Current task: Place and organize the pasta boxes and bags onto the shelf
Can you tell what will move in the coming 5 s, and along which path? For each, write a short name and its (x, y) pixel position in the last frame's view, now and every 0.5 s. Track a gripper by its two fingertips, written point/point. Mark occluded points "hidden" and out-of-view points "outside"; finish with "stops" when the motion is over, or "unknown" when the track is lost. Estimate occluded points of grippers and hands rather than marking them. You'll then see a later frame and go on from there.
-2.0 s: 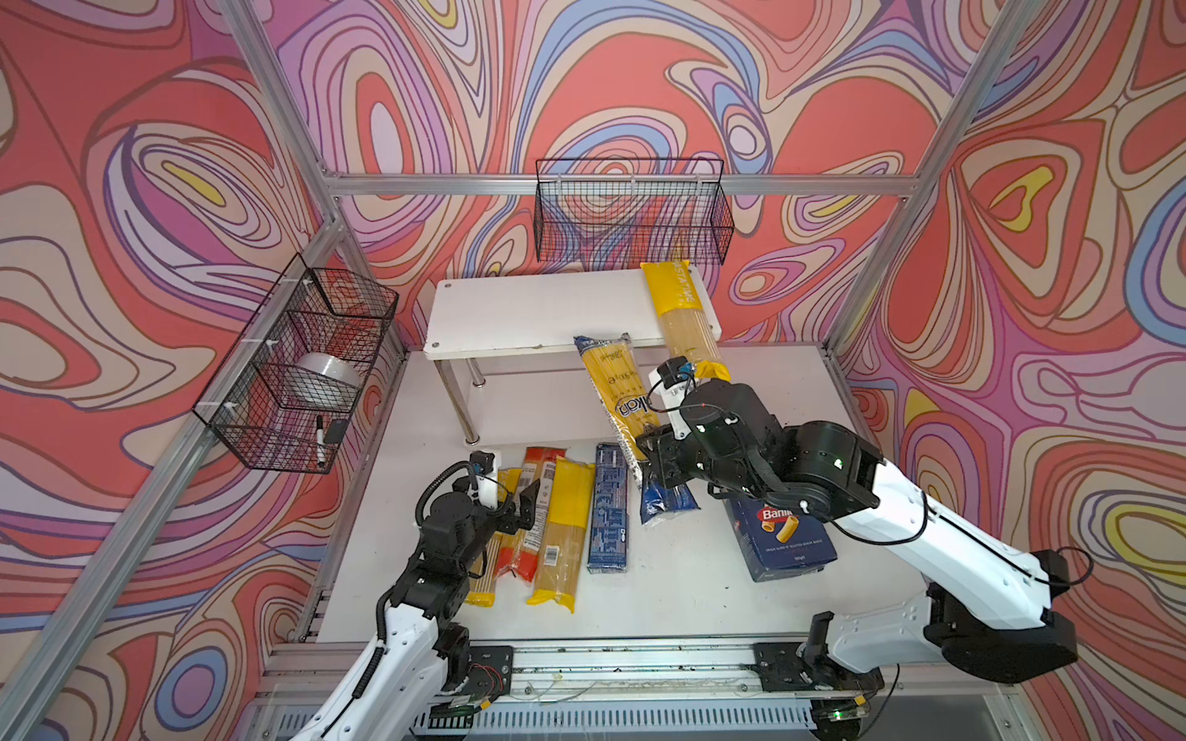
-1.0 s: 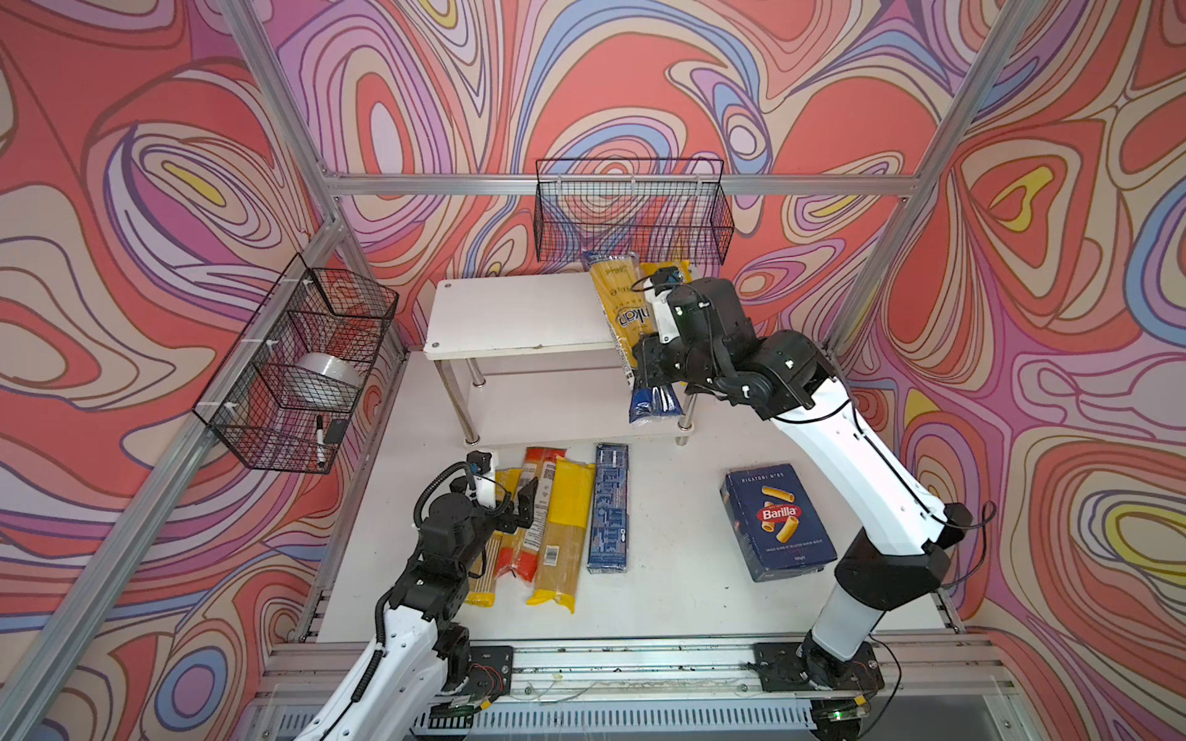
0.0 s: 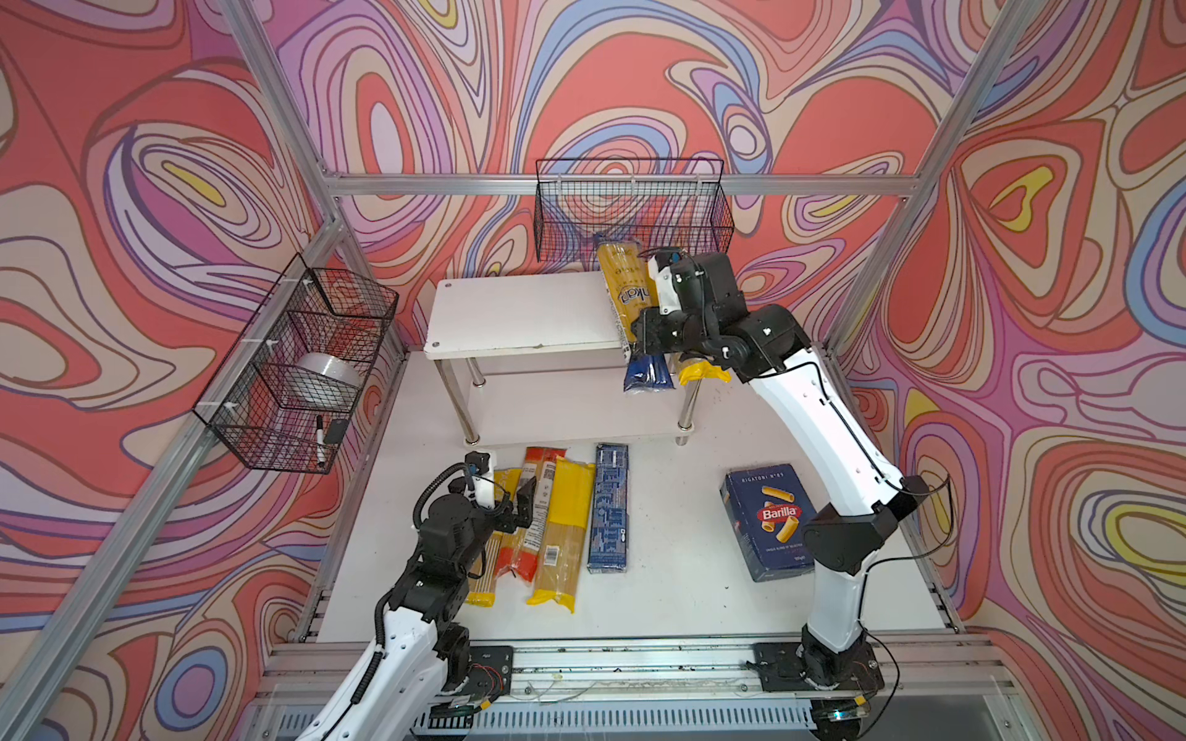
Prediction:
robot's right gripper: (635, 326)/(644, 325) (637, 315)/(647, 314) (633, 311)/(646, 311) (628, 309)/(650, 310) (642, 283)/(671, 284) (609, 388)/(638, 376) (664, 385)/(673, 383) (661, 374)/(661, 374) (639, 371)/(640, 371) (637, 372)/(645, 371) (637, 385)/(654, 379)

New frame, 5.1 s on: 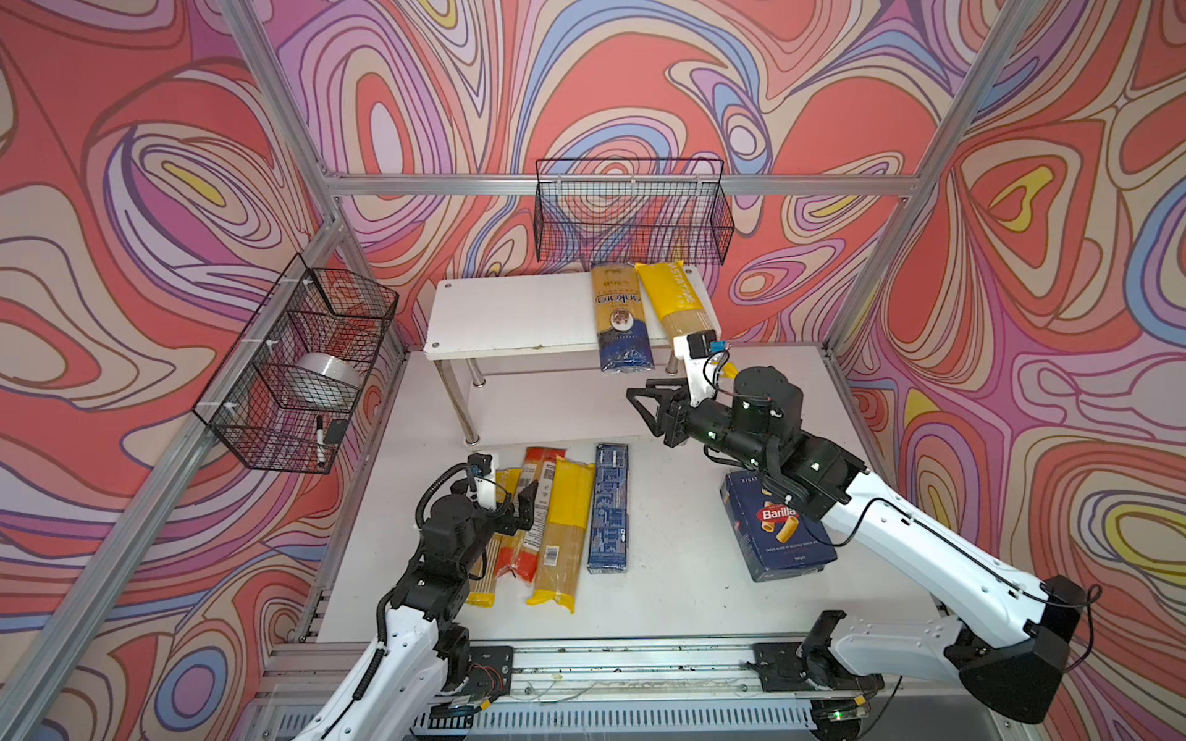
robot's right gripper: (627, 392)/(644, 384) (605, 520)/(627, 497) (618, 530)/(657, 515) (615, 524)/(658, 513) (593, 532)/(636, 519) (590, 538)/(631, 522) (604, 545)/(646, 528) (619, 537)/(664, 522) (617, 541)/(661, 525) (612, 552)/(652, 536) (614, 545)/(638, 535)

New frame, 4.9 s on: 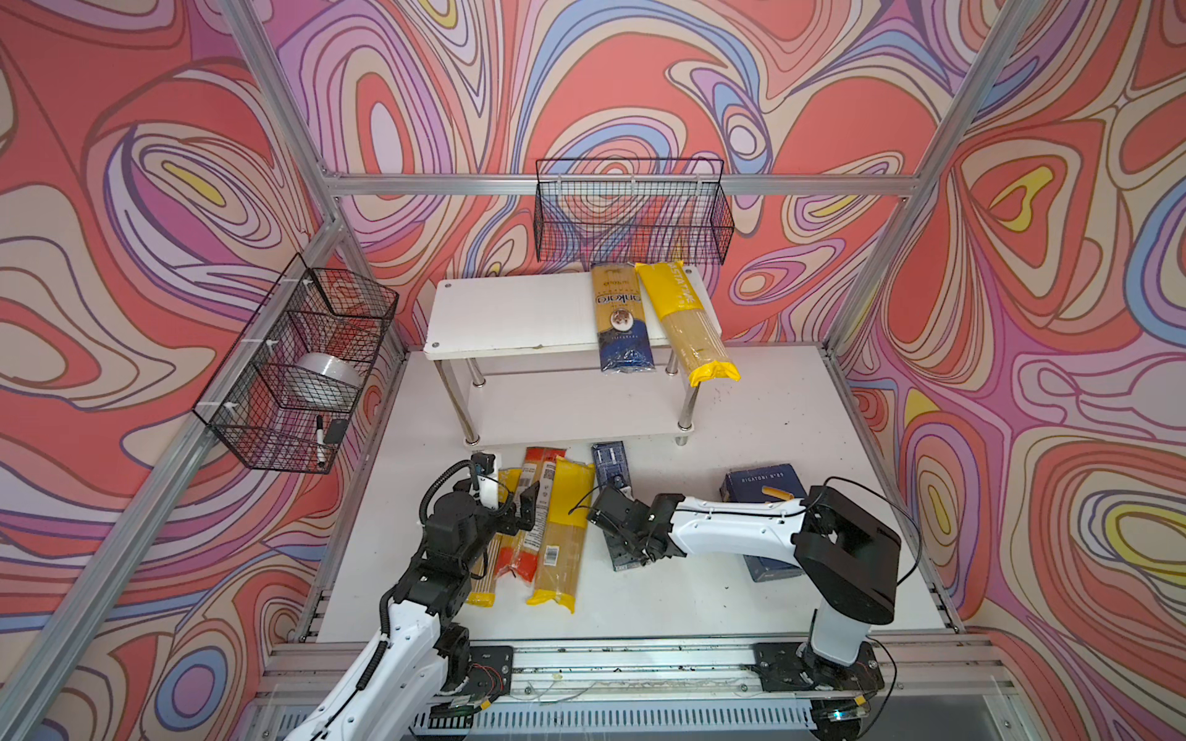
narrow blue spaghetti box: (619, 504) (622, 508) (625, 512) (628, 519) (628, 524) stops

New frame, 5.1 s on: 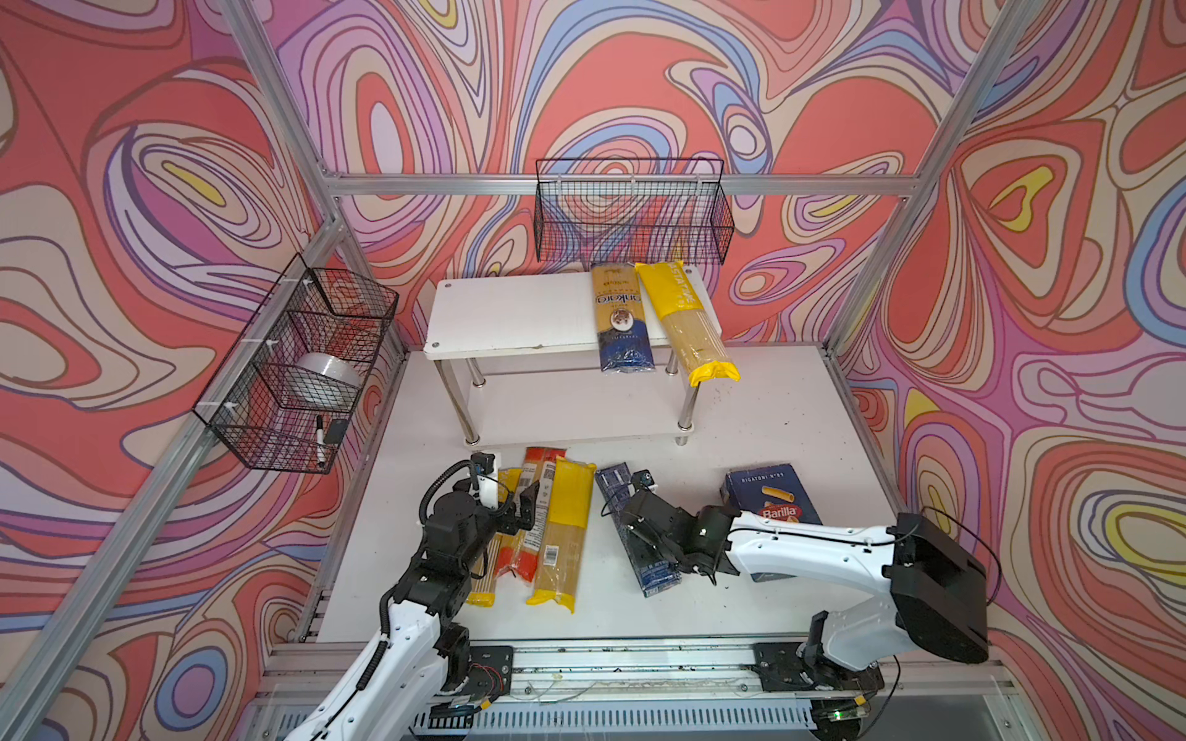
narrow blue spaghetti box: (636, 528) (630, 515) (610, 498) (584, 468) (568, 427) (563, 378) (562, 341) (565, 319) (564, 310) (570, 307) (573, 320)
robot's right gripper: (629, 537)/(645, 531) (624, 526)/(639, 520) (609, 514)/(622, 506) (588, 487)/(601, 478) (571, 444)/(585, 437) (570, 390)/(584, 384) (564, 356)/(578, 350) (566, 332)/(580, 327) (566, 323)/(580, 320) (566, 319)/(584, 316) (567, 299)/(600, 295)

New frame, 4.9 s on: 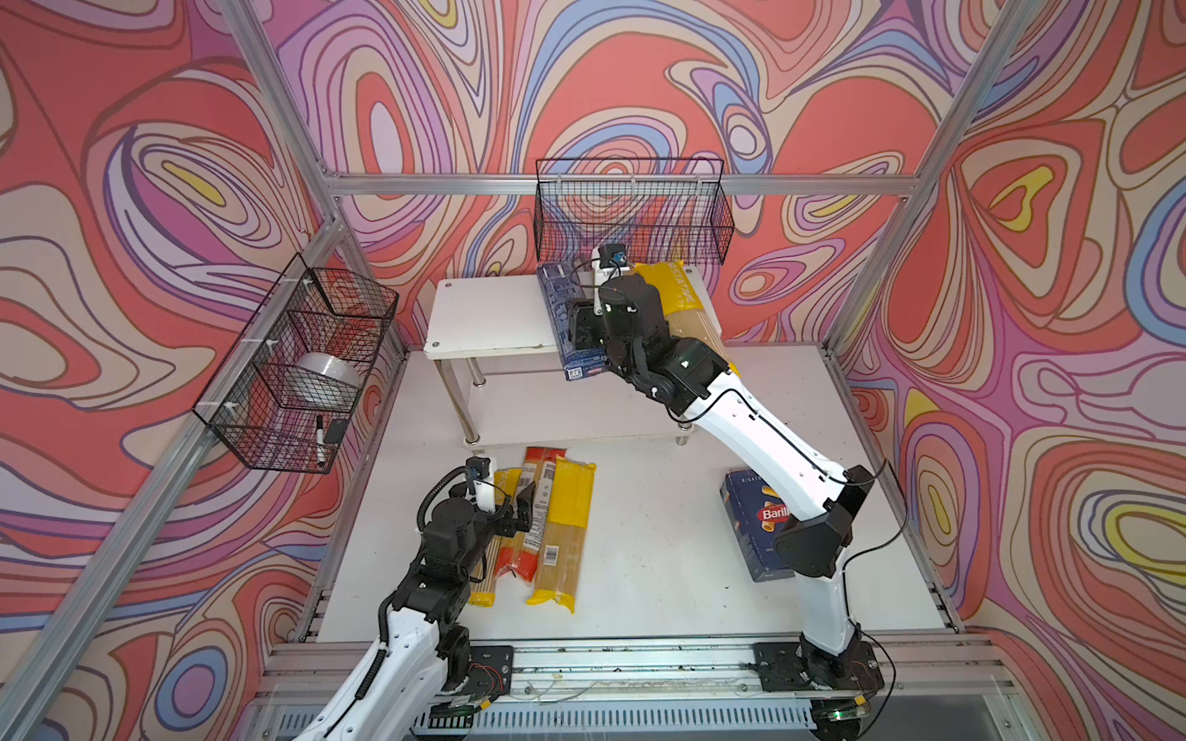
robot's left gripper: (486, 476)/(533, 484) (486, 476)/(533, 484) (486, 476)/(533, 484) (487, 477)/(533, 485) (487, 477)/(533, 485) (487, 477)/(533, 485) (488, 475)/(535, 484) (484, 473)/(531, 479) (468, 473)/(517, 474) stops
robot's right gripper: (568, 302)/(600, 298) (574, 338)/(604, 326) (585, 376)/(596, 371) (601, 371)/(602, 371) (580, 376)/(580, 376) (570, 373)/(571, 373) (564, 382)/(577, 374) (600, 394)/(622, 379) (594, 450)/(619, 435) (581, 536)/(608, 521) (564, 541)/(599, 530)

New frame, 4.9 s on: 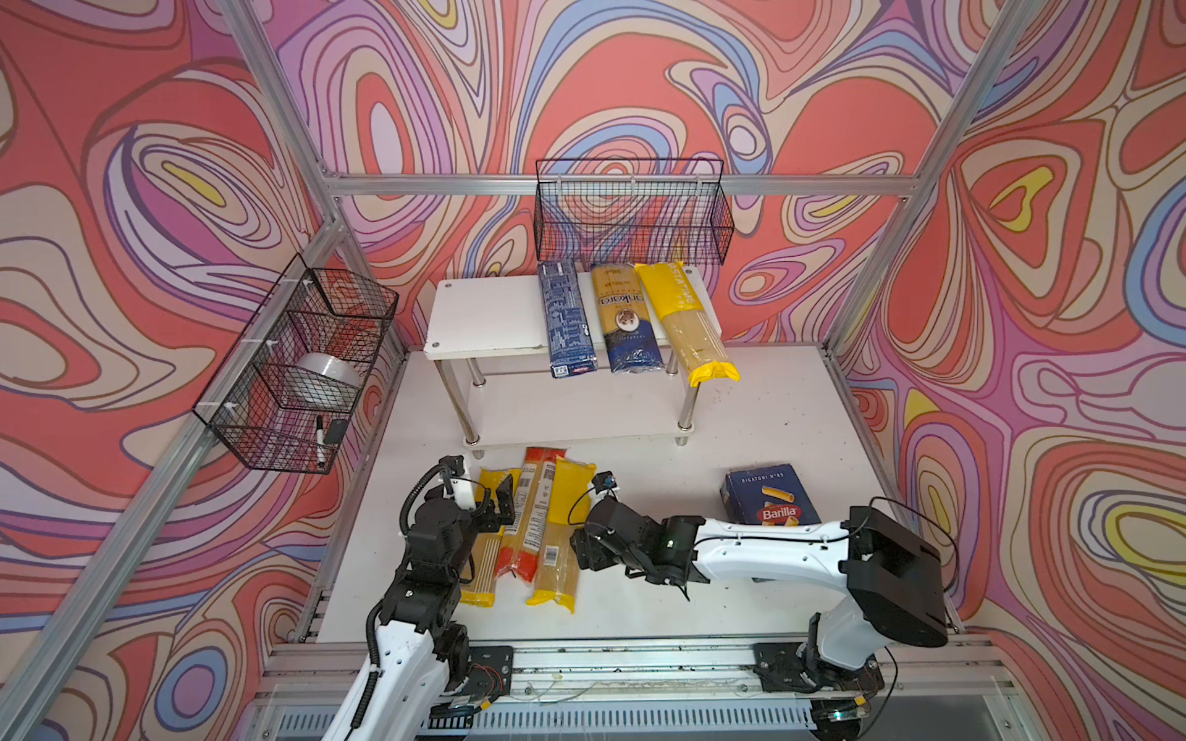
yellow spaghetti bag: (561, 534) (561, 534) (561, 534) (561, 534) (561, 534) (567, 535) (591, 537) stops
robot's left gripper: (460, 478)/(510, 477) (466, 479)/(514, 479) (467, 479)/(515, 480) (481, 476)/(526, 479) (487, 494)/(529, 491) stops
robot's right gripper: (570, 541)/(605, 530) (549, 540)/(587, 526) (546, 548)/(585, 532) (548, 550)/(588, 535) (547, 550)/(587, 535) (554, 551)/(594, 536) (594, 553)/(635, 536) (575, 561)/(616, 539) (580, 568)/(620, 546) stops

